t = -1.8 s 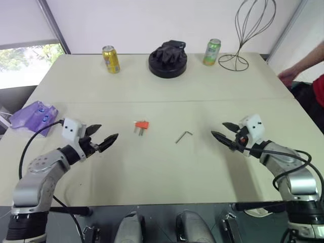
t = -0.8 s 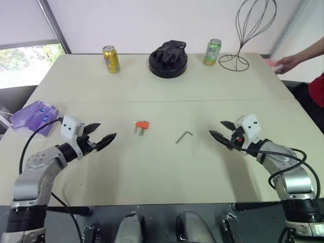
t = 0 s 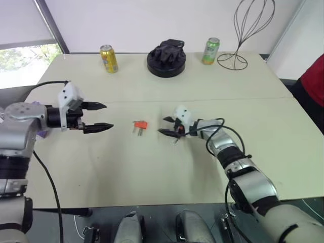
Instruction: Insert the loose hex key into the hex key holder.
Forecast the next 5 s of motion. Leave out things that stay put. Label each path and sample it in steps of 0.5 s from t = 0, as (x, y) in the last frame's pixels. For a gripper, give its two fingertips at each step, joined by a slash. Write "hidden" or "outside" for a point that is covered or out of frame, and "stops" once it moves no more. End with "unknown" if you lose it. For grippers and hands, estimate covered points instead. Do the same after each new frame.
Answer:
orange hex key holder: (140, 127) (139, 127) (137, 127) (131, 127) (129, 127) (128, 127) (127, 127) (126, 127) (124, 128) (121, 128) (119, 129)
left gripper: (107, 106)/(114, 125) (101, 117)/(111, 134) (103, 121)/(115, 137) (105, 125)/(117, 141) (104, 126)/(116, 141) (104, 124)/(117, 139) (105, 122)/(118, 137) (106, 122)/(119, 137) (106, 123)/(119, 137) (107, 125)/(120, 139) (107, 127)/(121, 141)
right gripper: (157, 130)/(163, 118) (143, 135)/(148, 123) (143, 131)/(148, 120) (135, 130)/(138, 125) (133, 134)/(138, 125) (130, 131)/(137, 118) (128, 129)/(136, 112) (129, 127)/(139, 113) (126, 134)/(137, 125) (125, 134)/(133, 126) (125, 135)/(128, 128)

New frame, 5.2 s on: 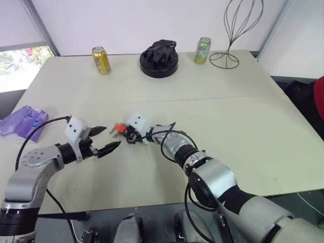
orange hex key holder: (119, 130) (120, 103) (148, 92) (149, 84) (149, 85) (148, 87) (150, 89) (148, 88) (142, 95) (145, 102) (145, 103)
left gripper: (107, 128)/(121, 141) (105, 113)/(118, 127) (139, 91)/(145, 104) (142, 81)/(150, 93) (148, 79)/(155, 90) (156, 81)/(161, 89) (159, 86)/(162, 88) (157, 85)/(160, 87) (150, 92)/(153, 95) (154, 100)/(157, 103) (153, 100)/(156, 102)
right gripper: (125, 134)/(127, 128) (127, 107)/(129, 97) (153, 86)/(156, 95) (154, 79)/(157, 89) (155, 80)/(157, 90) (154, 83)/(156, 92) (156, 82)/(158, 93) (156, 82)/(158, 96) (191, 90)/(184, 109) (188, 126)/(180, 136) (176, 132)/(170, 136)

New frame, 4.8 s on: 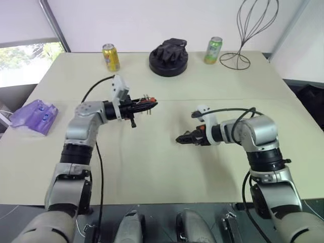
orange hex key holder: (146, 103) (143, 102) (144, 104) (149, 95) (158, 92) (167, 90) (171, 87) (172, 88) (172, 88) (172, 85) (169, 92)
L-shaped metal hex key: (184, 136) (180, 136) hidden (184, 57) (184, 56) (179, 62) (177, 65) (177, 66) (177, 65) (177, 64) (174, 82)
left gripper: (155, 100)/(158, 103) (150, 99)/(153, 102) (151, 101)/(154, 103) (157, 93)/(160, 95) (167, 89)/(170, 92) (176, 87)/(179, 89) (179, 84)/(182, 86) (180, 85)/(183, 87) (181, 85)/(184, 87) (180, 81)/(183, 83) (178, 87)/(180, 89)
right gripper: (181, 136)/(176, 140) (169, 128)/(163, 130) (164, 129)/(160, 133) (177, 71)/(174, 74) (182, 47)/(180, 50) (178, 52)/(175, 54) (175, 55)/(172, 57) (175, 55)/(172, 57) (175, 55)/(173, 57) (176, 54)/(174, 56) (180, 66)/(176, 70)

